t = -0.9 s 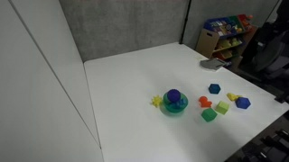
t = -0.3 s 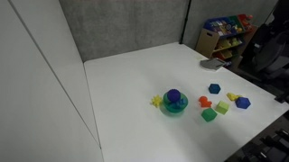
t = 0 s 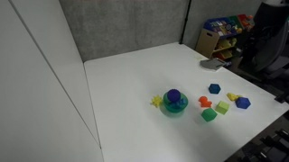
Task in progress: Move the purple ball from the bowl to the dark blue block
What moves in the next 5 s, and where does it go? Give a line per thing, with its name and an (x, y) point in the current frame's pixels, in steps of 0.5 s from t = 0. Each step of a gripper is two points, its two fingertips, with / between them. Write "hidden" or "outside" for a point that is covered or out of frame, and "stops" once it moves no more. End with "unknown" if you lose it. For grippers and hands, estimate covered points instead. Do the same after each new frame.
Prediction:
purple ball: (174, 95) (174, 95) (174, 95) (174, 95) (174, 95) (174, 95) (174, 96) (174, 96) (174, 95) (174, 84) (185, 72)
gripper: (258, 49)/(239, 56) (223, 59)/(207, 63) (201, 70)/(187, 73) (191, 80)/(179, 83) (186, 87)/(173, 92) (181, 91)/(169, 96) (182, 92)/(171, 98) (181, 93)/(170, 100) (180, 94)/(171, 99) (178, 81)/(169, 85) (190, 72)/(181, 75)

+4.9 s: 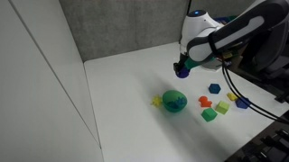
purple ball: (182, 72) (201, 75) (218, 78) (219, 79) (221, 81) (220, 81) (218, 82) stops
gripper: (188, 72)/(179, 75) (205, 76)/(196, 78) (226, 78)/(216, 80) (233, 81)/(223, 82) (230, 82)/(220, 84) (225, 81)/(215, 83) (224, 82)/(214, 84) (224, 82)/(213, 84) (224, 80)/(210, 82) (219, 75)/(205, 77) (212, 72)/(198, 74)

